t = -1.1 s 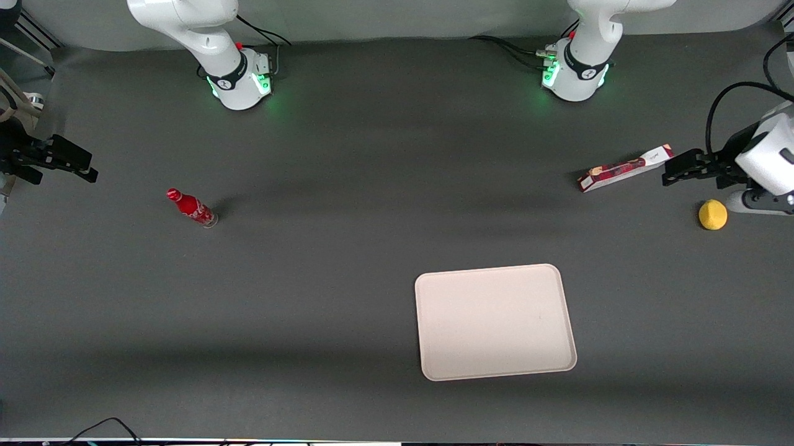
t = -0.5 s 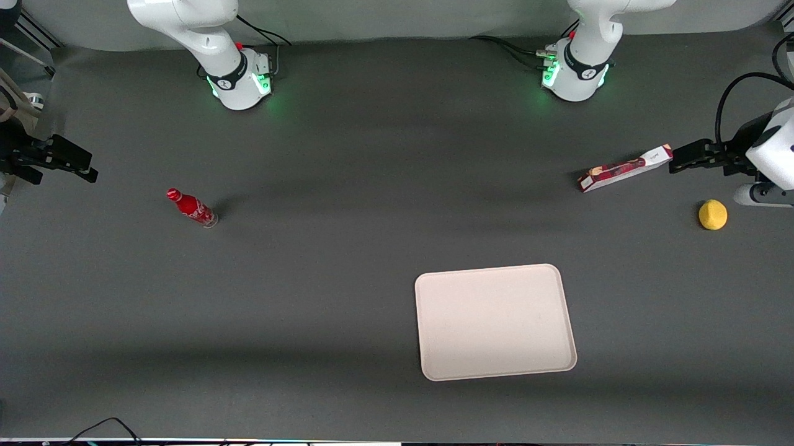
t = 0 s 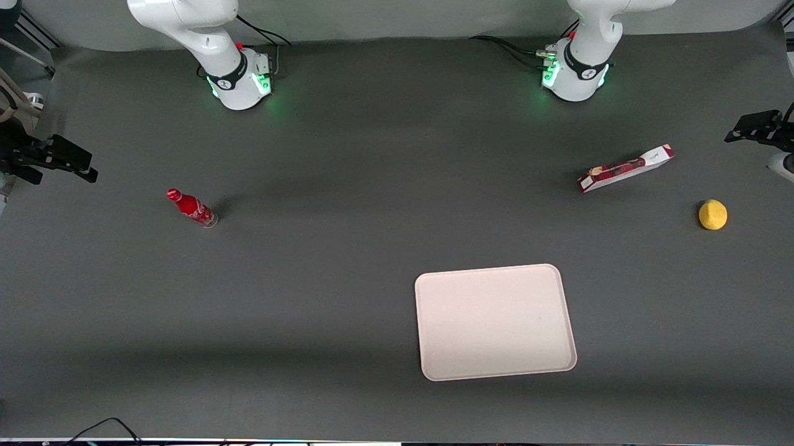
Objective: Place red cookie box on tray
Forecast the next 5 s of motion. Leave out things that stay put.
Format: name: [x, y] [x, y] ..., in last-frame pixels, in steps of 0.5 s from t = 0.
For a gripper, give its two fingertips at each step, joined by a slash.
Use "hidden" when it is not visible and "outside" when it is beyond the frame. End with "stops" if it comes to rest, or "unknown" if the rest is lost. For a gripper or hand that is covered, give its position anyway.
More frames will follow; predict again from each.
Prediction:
red cookie box: [625, 168] [625, 168] [625, 168] [624, 169] [635, 176] [684, 194] [651, 233] [581, 291] [561, 313] stops
right gripper: [731, 133]/[726, 140] [664, 148]/[668, 157] [630, 153]/[637, 168] [619, 157]/[627, 172] [636, 163]/[642, 177] [688, 180]/[685, 193] [653, 218]/[652, 230] [577, 282]/[581, 290] [555, 304]/[559, 311] [574, 291]/[576, 299] [634, 239]/[634, 248]

